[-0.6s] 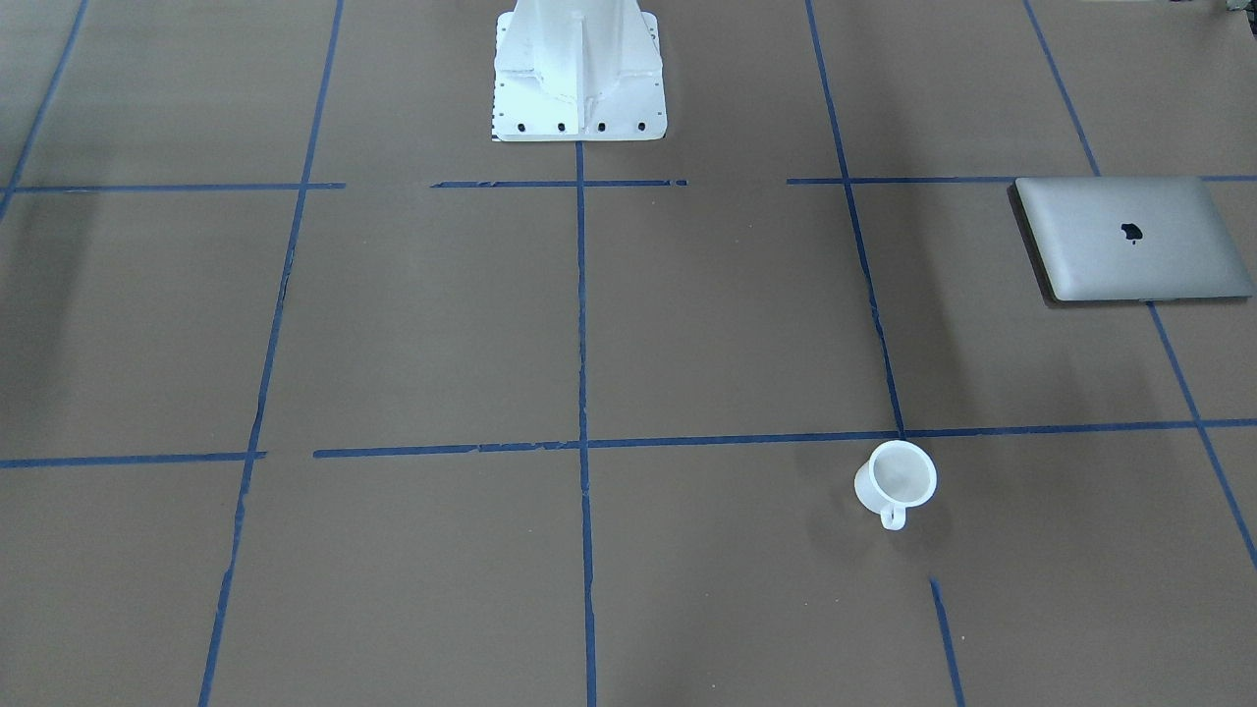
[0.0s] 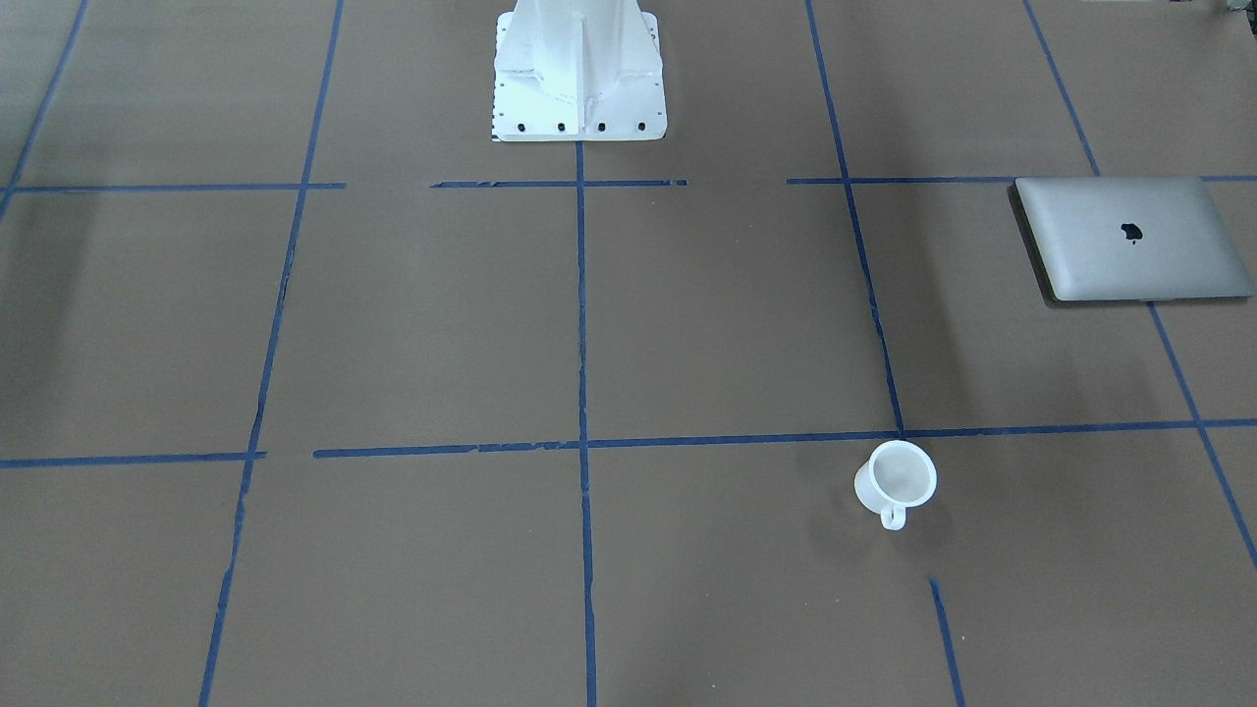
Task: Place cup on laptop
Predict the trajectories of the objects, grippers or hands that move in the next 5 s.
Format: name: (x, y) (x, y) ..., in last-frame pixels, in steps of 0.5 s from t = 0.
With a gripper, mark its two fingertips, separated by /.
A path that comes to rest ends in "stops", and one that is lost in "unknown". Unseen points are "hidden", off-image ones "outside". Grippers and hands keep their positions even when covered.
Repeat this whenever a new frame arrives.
white cup with handle: (896, 481) (896, 481) (896, 481) (896, 481) (896, 481) (895, 480) (891, 472) (888, 464) (922, 467) (1009, 391) (1108, 298)
robot's left gripper: outside outside outside/(1202, 338) (1148, 469)/(1059, 445) (1007, 522)/(923, 508) (937, 515)/(863, 505) (912, 504)/(853, 497) (887, 502)/(875, 501) (923, 512)/(911, 512) (1043, 457)/(1029, 457) (1167, 352)/(1155, 351)

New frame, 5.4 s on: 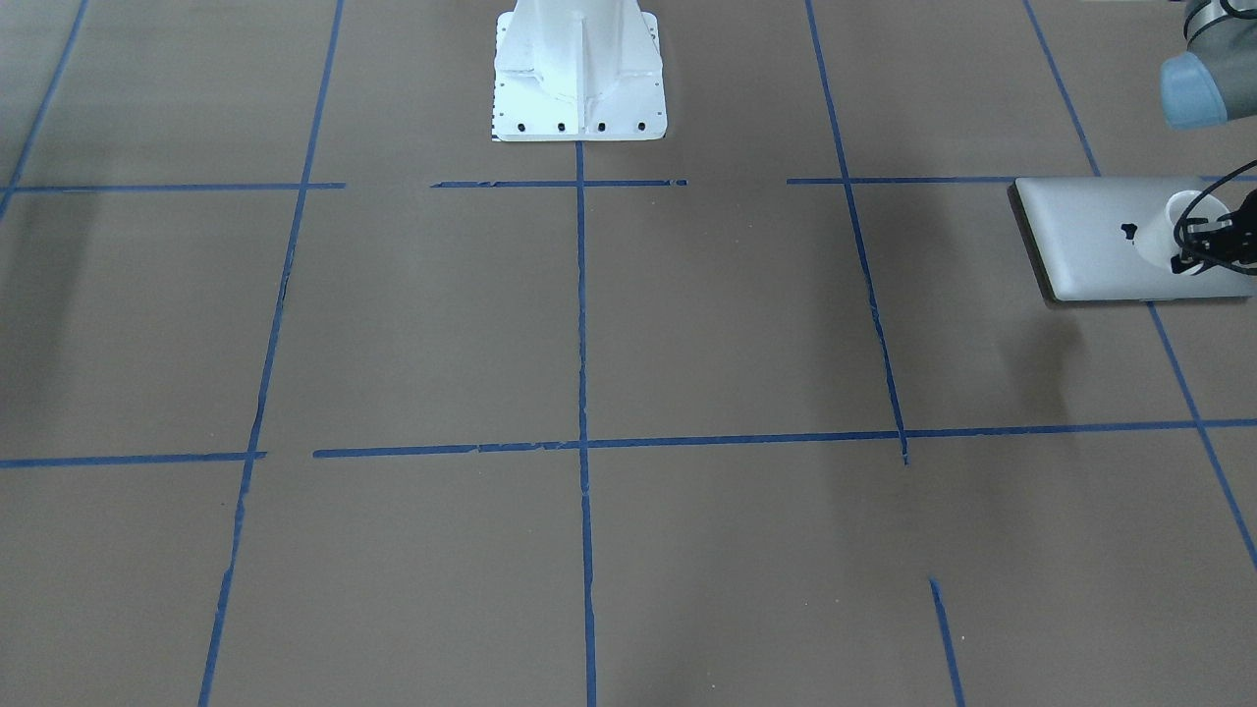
white cup with handle: (1180, 230) (1176, 225) (1172, 220) (1167, 216) (1159, 218) stops
robot's left gripper: (1184, 269)/(1173, 268) (1189, 241)/(1178, 241) (1188, 249)/(1178, 249) (1174, 249)/(1164, 249) (1163, 248)/(1153, 248) (1172, 248)/(1145, 247) (1218, 246)/(1156, 242) outside outside stops

